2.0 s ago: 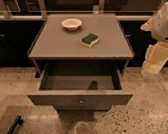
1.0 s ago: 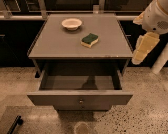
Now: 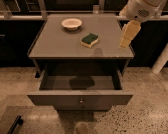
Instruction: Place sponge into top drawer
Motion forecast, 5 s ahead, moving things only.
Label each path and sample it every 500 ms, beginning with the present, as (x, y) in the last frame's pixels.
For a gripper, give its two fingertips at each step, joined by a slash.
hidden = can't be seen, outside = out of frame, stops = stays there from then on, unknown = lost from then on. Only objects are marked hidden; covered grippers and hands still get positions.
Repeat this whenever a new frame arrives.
green and yellow sponge: (90, 40) (90, 40) (90, 40) (90, 40) (90, 40) (90, 40) (90, 40) (90, 39) (91, 36) (92, 35) (91, 34)
robot gripper: (122, 49)/(120, 44) (117, 49)/(116, 43) (111, 46)/(111, 41) (107, 46)/(107, 40) (103, 45)/(104, 39) (98, 46)/(98, 39) (88, 51)/(88, 41) (86, 53)/(88, 42) (85, 53)/(87, 42) stops

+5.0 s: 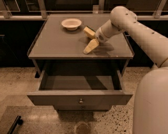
green and yellow sponge: (91, 34) (90, 35) (88, 36) (80, 42) (81, 42) (90, 42) (101, 43) (103, 51) (103, 53) (104, 58) (107, 67)
robot gripper: (85, 53)/(88, 41) (85, 52)/(87, 41) (85, 49)/(86, 41) (86, 47)/(85, 42) (87, 47)/(85, 42) (96, 47)/(94, 42) (109, 48)/(107, 43) (109, 57)/(107, 52) (109, 60)/(107, 55) (110, 65)/(108, 60) (113, 74)/(111, 69)

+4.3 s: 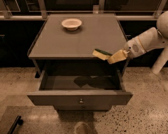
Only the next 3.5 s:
green and yellow sponge: (103, 55) (106, 64) (109, 73) (110, 79) (109, 80) (109, 80) (107, 82) (106, 85)
robot gripper: (109, 62)/(108, 57) (112, 71)/(110, 66) (114, 81)/(113, 75) (116, 87)/(114, 82) (114, 87)/(112, 82) (114, 87)/(112, 82) (113, 88)/(111, 82) (112, 88)/(109, 81)

